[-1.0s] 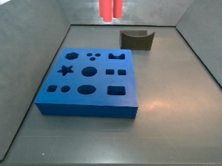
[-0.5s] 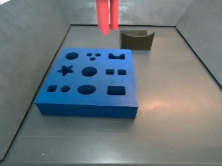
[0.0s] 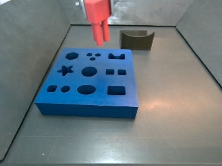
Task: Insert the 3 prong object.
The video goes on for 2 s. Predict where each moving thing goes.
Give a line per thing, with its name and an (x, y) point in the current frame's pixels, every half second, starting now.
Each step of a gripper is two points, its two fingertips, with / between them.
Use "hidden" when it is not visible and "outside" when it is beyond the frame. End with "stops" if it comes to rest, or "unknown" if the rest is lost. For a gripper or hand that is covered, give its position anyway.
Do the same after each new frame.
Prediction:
red three-prong peg: (99, 18) (94, 32) (92, 35) (91, 40) (93, 47)
robot gripper: (86, 19)/(113, 16) (83, 33)/(105, 29) (82, 37)/(104, 33) (81, 41)/(103, 38) (83, 48)/(104, 45)

